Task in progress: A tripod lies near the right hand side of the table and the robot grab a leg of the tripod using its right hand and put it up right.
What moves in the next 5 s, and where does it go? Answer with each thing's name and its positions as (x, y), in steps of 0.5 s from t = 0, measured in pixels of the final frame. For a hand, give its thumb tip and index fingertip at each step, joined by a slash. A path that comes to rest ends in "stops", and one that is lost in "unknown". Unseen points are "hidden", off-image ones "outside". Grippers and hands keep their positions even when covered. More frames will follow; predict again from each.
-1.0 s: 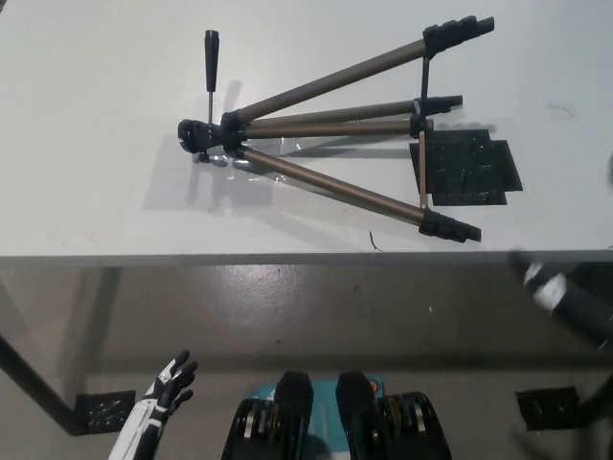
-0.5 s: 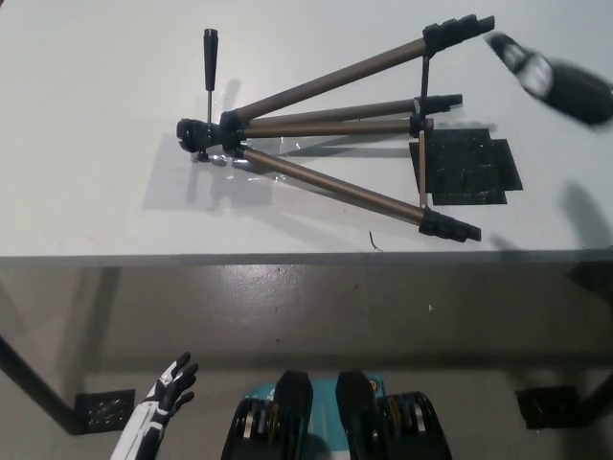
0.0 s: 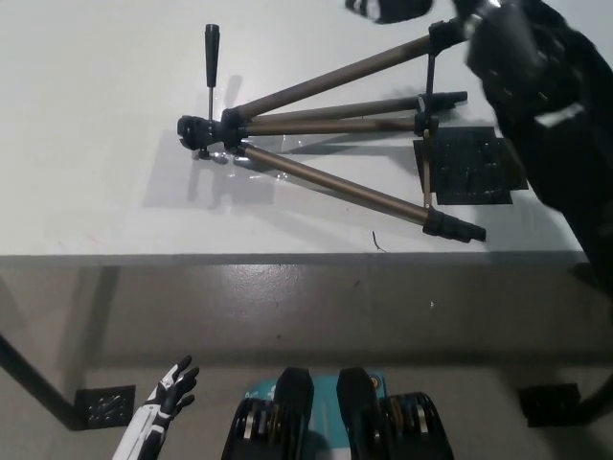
bronze and black tripod: (337, 128) (337, 128) (341, 131) (362, 132) (366, 121) (359, 36) (341, 13) (351, 15) (358, 27) (342, 46) (349, 50)
left robot hand: (189, 357)/(197, 369) (190, 352)/(198, 364) (193, 354)/(200, 366) (193, 355)/(201, 367) (193, 356)/(201, 368) (195, 356)/(203, 368) (202, 363)/(209, 375) (208, 365)/(215, 377) (206, 361)/(213, 373) stops
right robot hand: (347, 4)/(407, 0) (343, 63)/(352, 4) (401, 110)/(367, 48) (429, 129)/(421, 101) (433, 123)/(421, 102) (456, 86)/(440, 37) (374, 29)/(373, 10) (377, 50)/(374, 40) (383, 83)/(380, 77) (369, 113)/(367, 105) (361, 133)/(401, 84)

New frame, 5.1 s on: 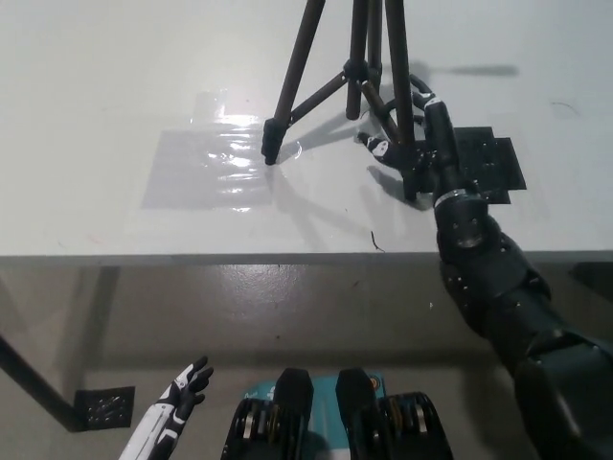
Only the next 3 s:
left robot hand: (205, 358)/(212, 370) (205, 358)/(212, 370) (205, 362)/(212, 374) (205, 363)/(212, 375) (205, 350)/(212, 362) (204, 336)/(212, 348) (202, 335)/(211, 346)
right robot hand: (360, 136)/(410, 77) (385, 91)/(429, 2) (408, 97)/(470, 0) (427, 262)/(499, 135) (427, 375)/(494, 269) (424, 387)/(489, 299) (423, 382)/(491, 297)

